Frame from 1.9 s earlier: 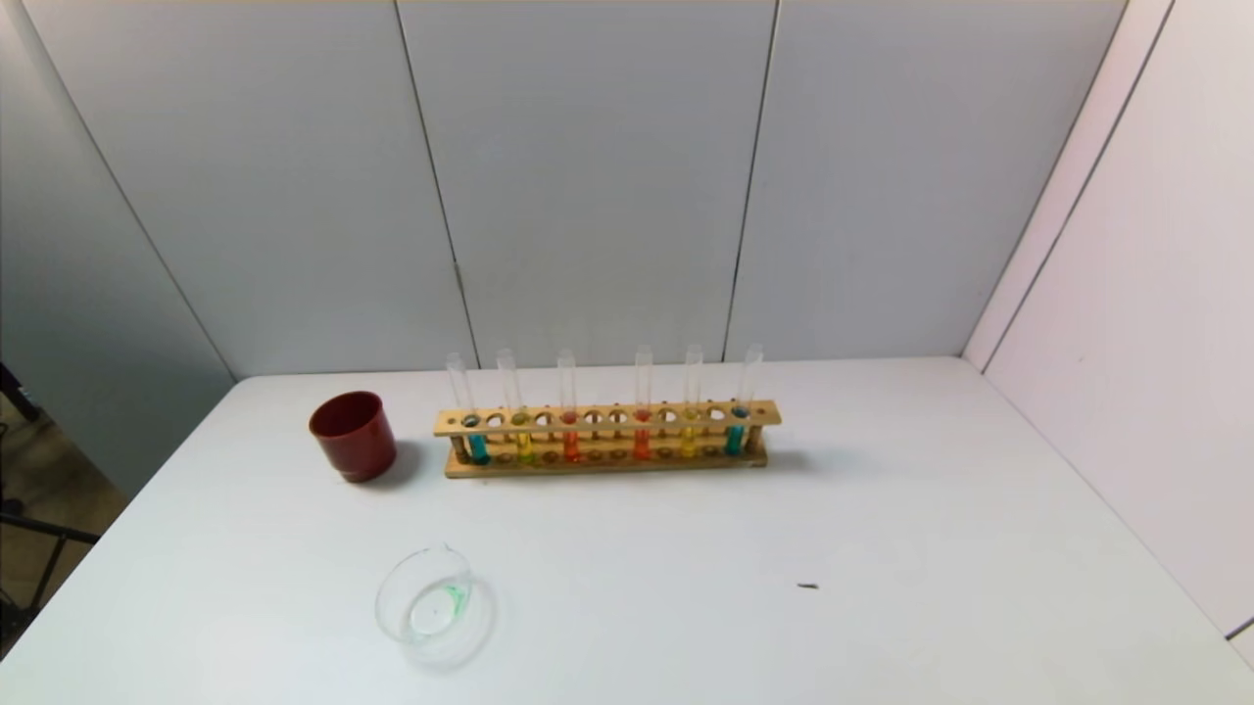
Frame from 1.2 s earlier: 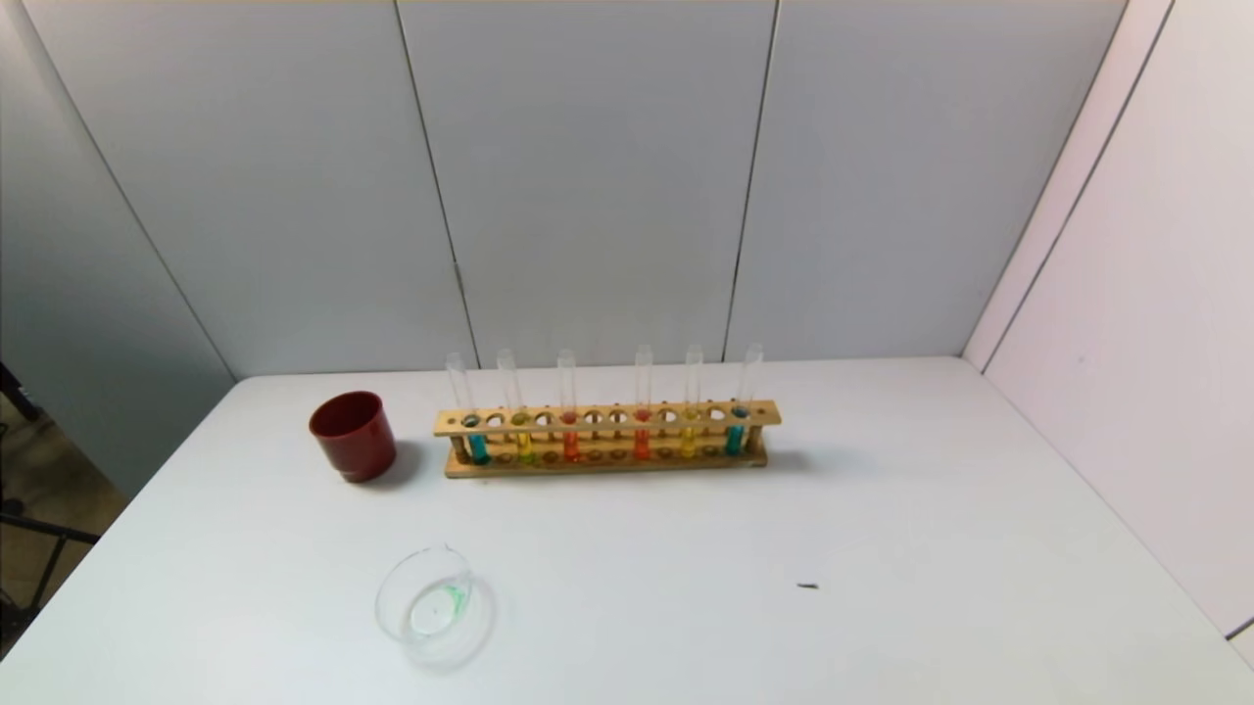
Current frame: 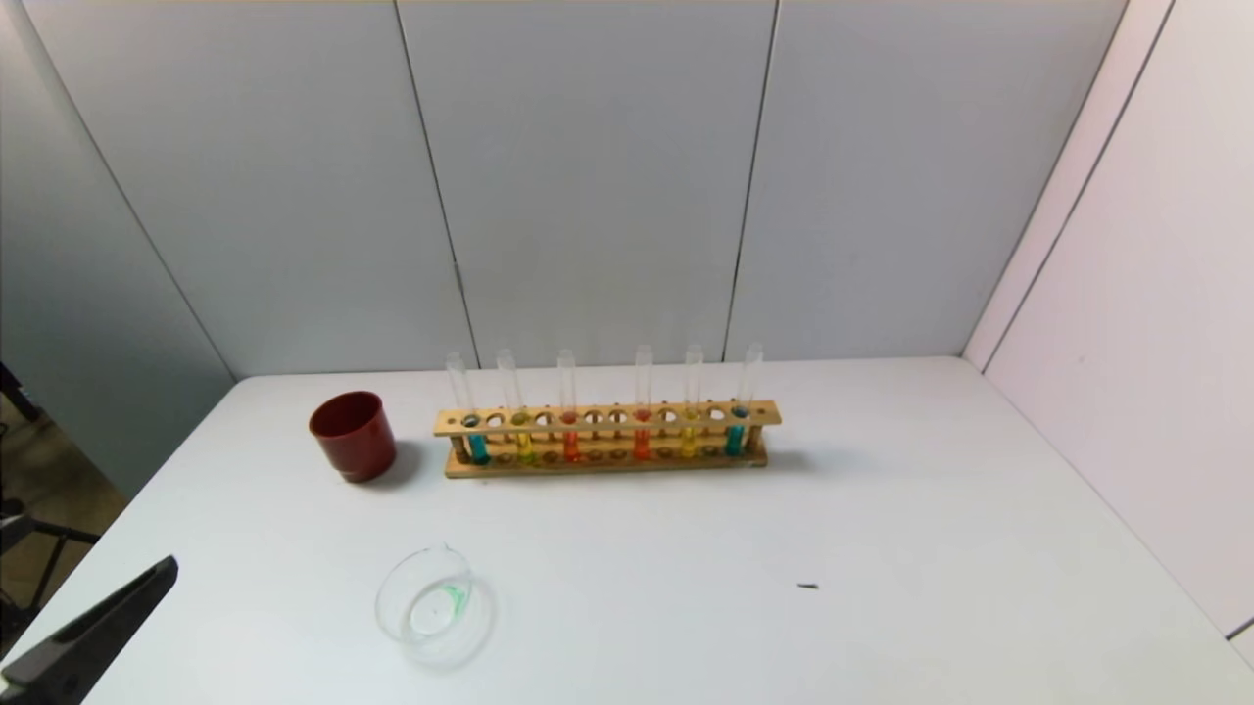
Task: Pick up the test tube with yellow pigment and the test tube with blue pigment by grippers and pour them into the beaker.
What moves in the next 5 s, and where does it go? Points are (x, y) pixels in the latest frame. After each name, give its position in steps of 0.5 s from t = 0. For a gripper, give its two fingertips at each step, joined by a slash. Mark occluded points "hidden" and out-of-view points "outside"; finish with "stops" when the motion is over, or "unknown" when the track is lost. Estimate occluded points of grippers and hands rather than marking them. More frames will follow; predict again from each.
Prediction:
test tube with blue pigment: (466, 409) (466, 409) (466, 409) (466, 409) (466, 409) (466, 409) (466, 409) (465, 409) (465, 409) (472, 407) (466, 380)
robot's left gripper: (35, 512)/(170, 540) (214, 385)/(320, 406) (328, 352)/(420, 367) (376, 361)/(460, 373) (410, 372)/(489, 383) (418, 376)/(496, 386) (431, 373)/(481, 377) (451, 377)/(463, 379) (457, 383)/(469, 385) (471, 387)/(483, 390) (468, 359)/(480, 361)

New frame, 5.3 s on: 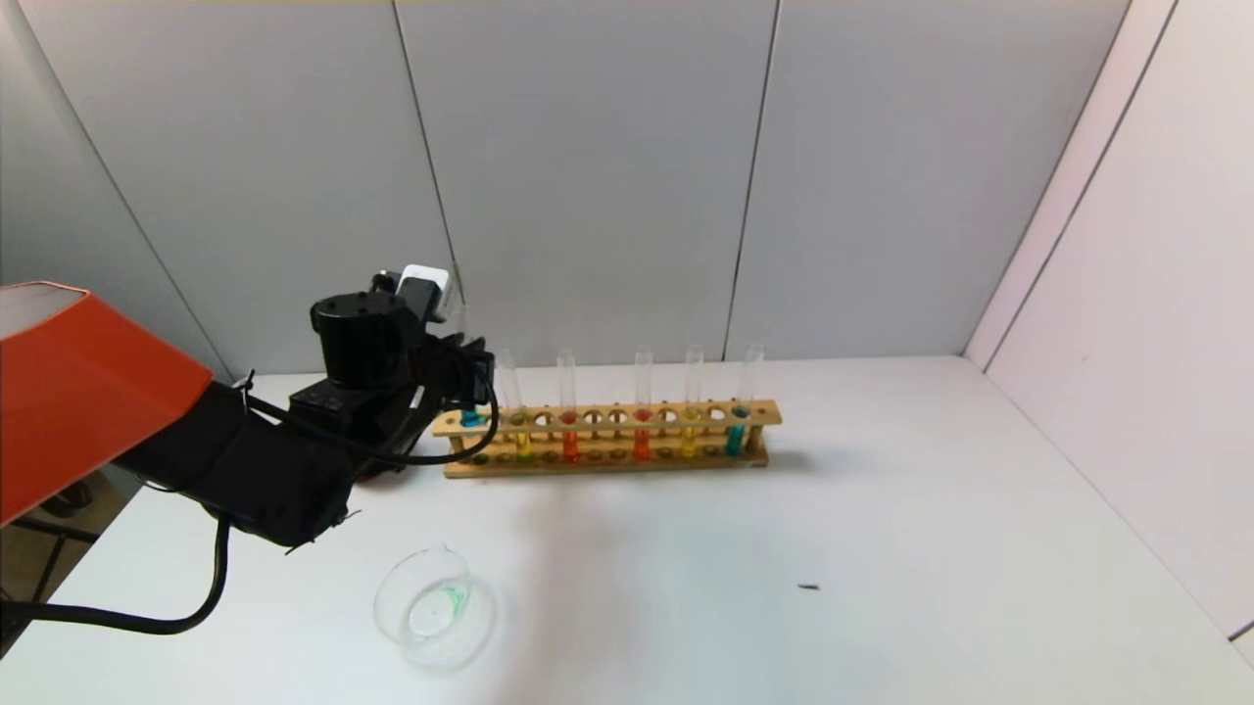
test tube with blue pigment: (462, 362) (457, 344) (446, 327) (399, 351) (325, 398) (285, 445) (276, 475) (277, 506) (288, 541) (298, 575) (300, 595)
robot's left gripper: (464, 333)/(477, 335) (456, 306)/(470, 307) (444, 281)/(458, 283) (401, 299)/(416, 301) (320, 350)/(337, 353) (294, 393)/(311, 399) (295, 429)/(310, 437) (303, 450)/(316, 460) (346, 497)/(356, 510) (362, 527)/(369, 541) (350, 552)/(356, 568)

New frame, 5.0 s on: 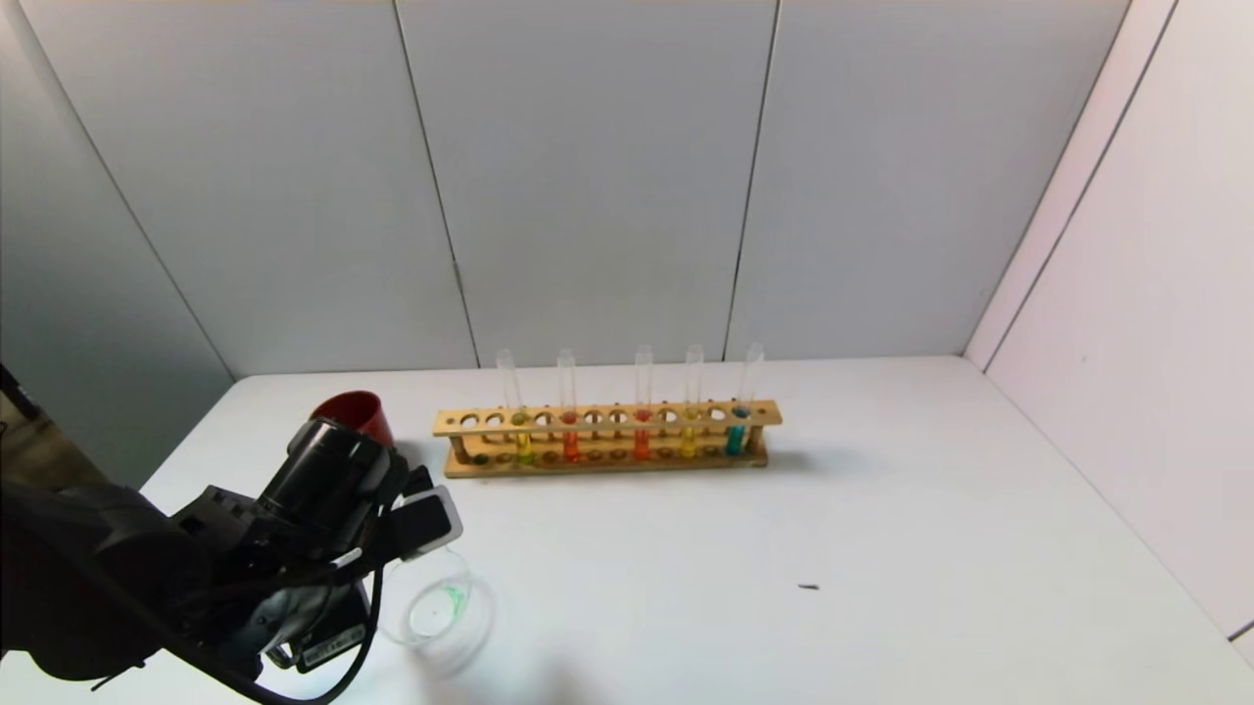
test tube with blue pigment: (300, 595) (298, 610) (296, 623) (297, 622) (288, 613) (287, 600) (290, 586) (297, 589) stops
robot's left gripper: (350, 552)/(356, 568) (348, 564)/(353, 580) (348, 582)/(352, 598) (353, 583)/(355, 600) (344, 578)/(345, 596) (342, 560)/(342, 578) (347, 559)/(346, 577) stops

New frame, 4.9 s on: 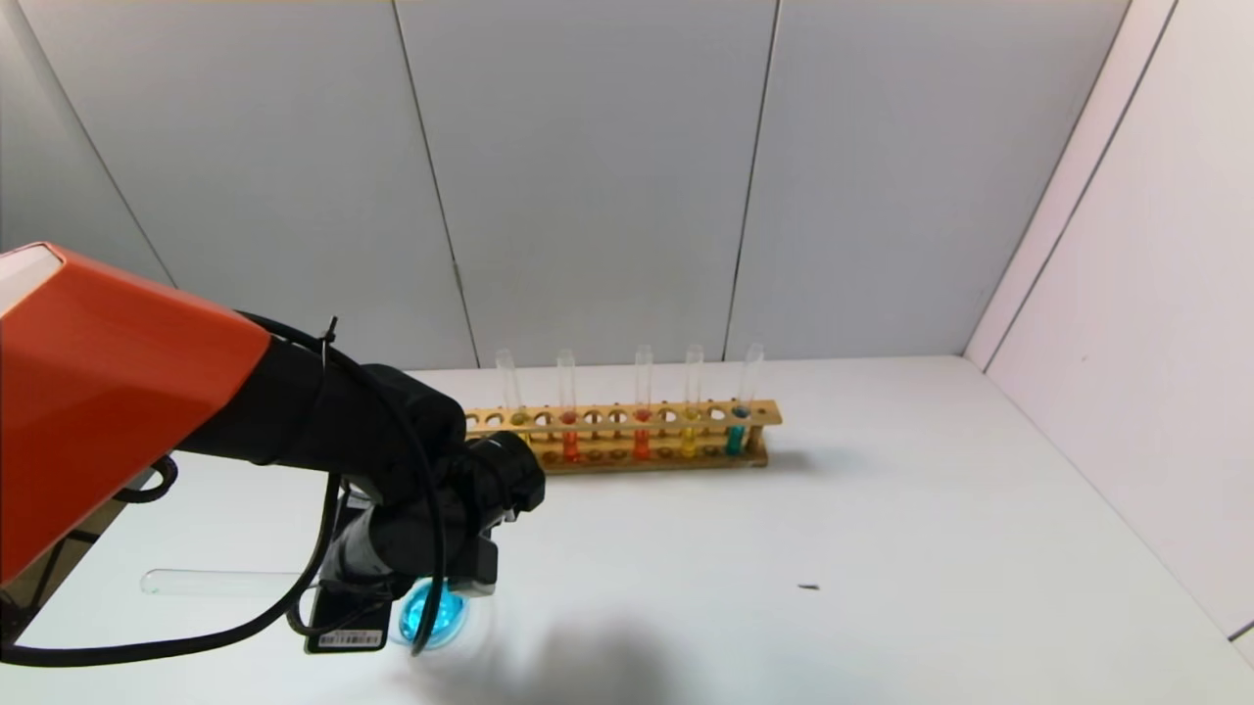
test tube with blue pigment: (292, 586) (328, 571) (342, 556) (339, 494) (333, 414) (324, 350) (337, 344) (344, 358) (347, 382) (347, 400) (340, 405)
robot's left gripper: (347, 567)/(344, 585) (385, 543)/(387, 559) (395, 503)/(404, 516) (378, 425)/(393, 432) (355, 344)/(371, 347) (323, 298)/(339, 300) (334, 295)/(348, 296) (345, 308)/(358, 308) (347, 329)/(360, 329) (332, 334)/(371, 335) (304, 327)/(392, 328)

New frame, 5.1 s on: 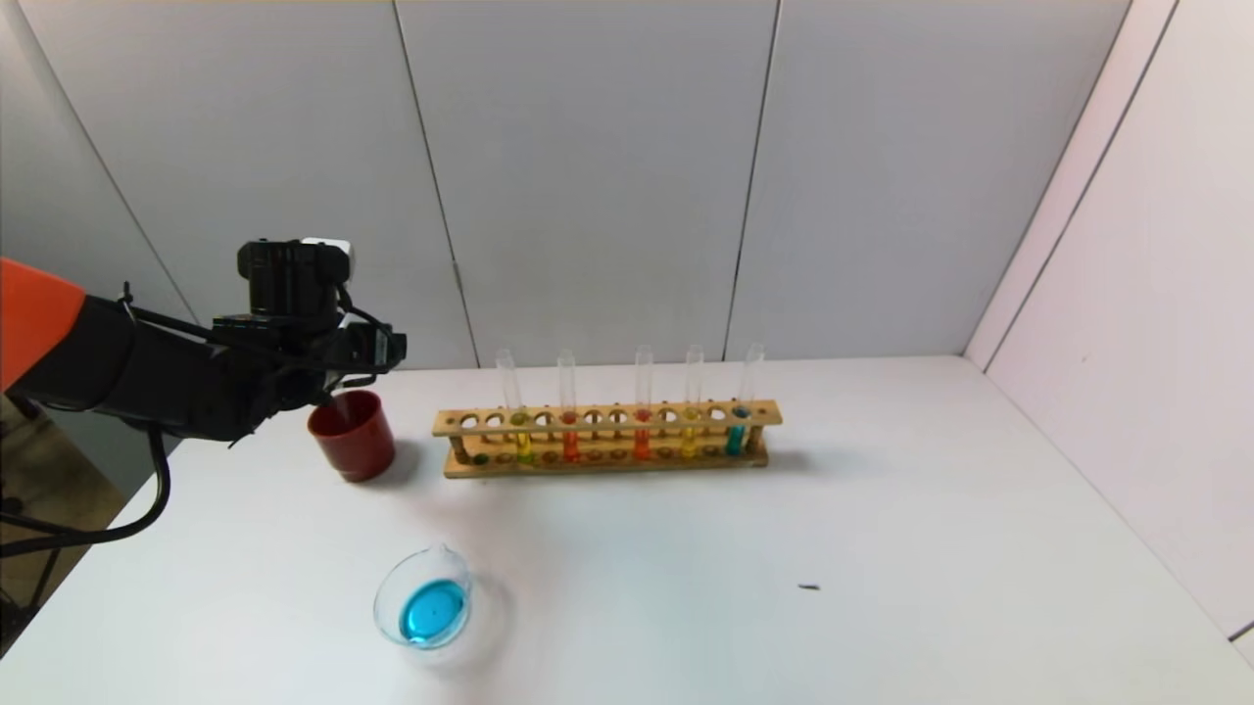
test tube with yellow pigment: (515, 407) (515, 407) (515, 407) (515, 407) (515, 407) (515, 407) (515, 407) (515, 406) (514, 400) (512, 377) (503, 354)
robot's left gripper: (307, 329)/(396, 330) (339, 340)/(439, 342) (374, 372)/(477, 374) (425, 382)/(521, 381) (457, 373)/(545, 372) (463, 364)/(546, 362) (482, 363)/(539, 361) (505, 365)/(519, 365) (504, 365)/(519, 365) (494, 341)/(508, 341) (488, 315)/(503, 315)

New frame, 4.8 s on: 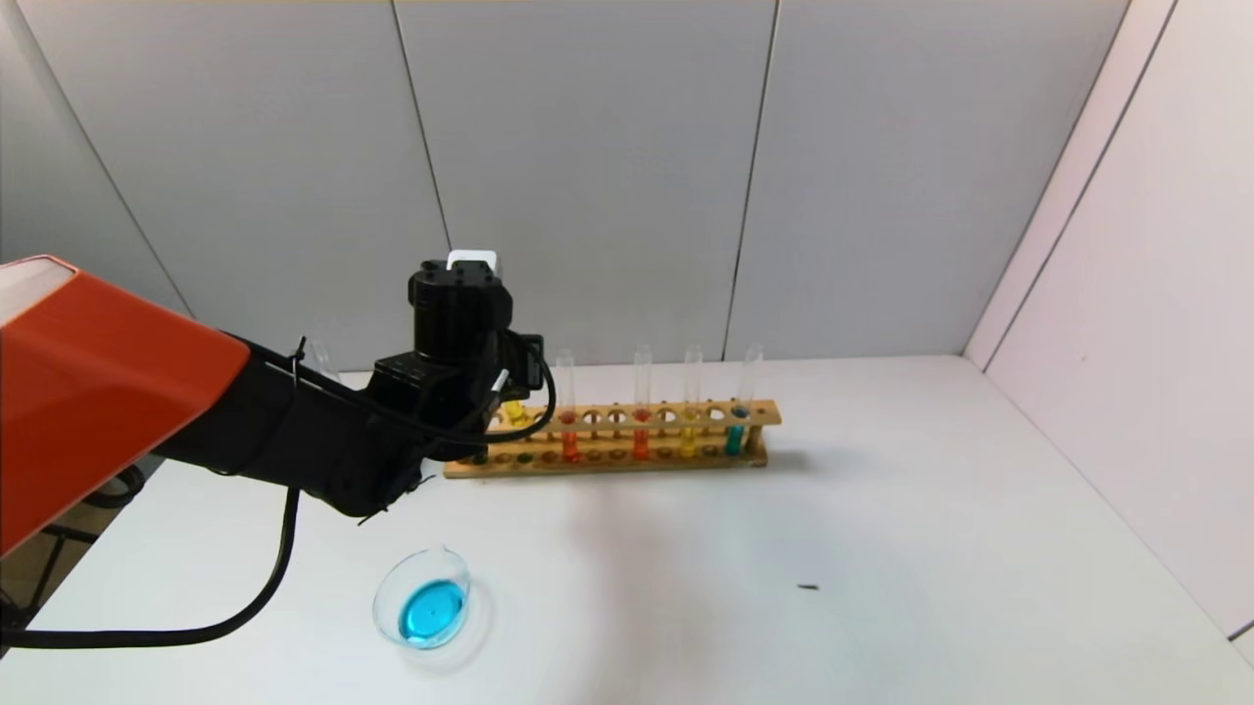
test tube with yellow pigment: (507, 362) (496, 342) (477, 336) (431, 373) (369, 434) (306, 495) (283, 545) (278, 579) (281, 599) (282, 617) (282, 623)
robot's left gripper: (489, 329)/(504, 329) (490, 300)/(506, 301) (480, 282)/(497, 283) (428, 318)/(447, 320) (363, 372)/(383, 376) (311, 425)/(331, 431) (303, 482)/(322, 490) (305, 513)/(321, 524) (315, 547)/(326, 561) (325, 567)/(333, 583) (332, 574)/(337, 592)

